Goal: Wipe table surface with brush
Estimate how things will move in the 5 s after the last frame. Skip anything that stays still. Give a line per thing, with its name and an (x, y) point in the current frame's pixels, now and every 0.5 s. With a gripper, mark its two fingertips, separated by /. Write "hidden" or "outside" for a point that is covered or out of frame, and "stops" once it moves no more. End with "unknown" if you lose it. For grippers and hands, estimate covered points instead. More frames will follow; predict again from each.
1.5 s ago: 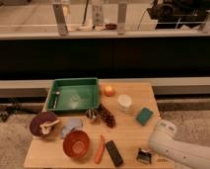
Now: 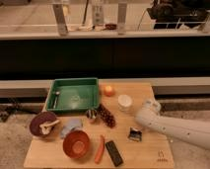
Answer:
black brush: (135, 134) (131, 150) (138, 156) (145, 154) (147, 145) (143, 136) (134, 136) stops
robot's right gripper: (147, 124)/(146, 123) (141, 134)/(140, 133) (145, 147)/(144, 146) (161, 146)/(160, 144) (164, 137)/(163, 135) (158, 126)/(157, 125) (147, 125)/(146, 124) (144, 126)/(143, 124) stops

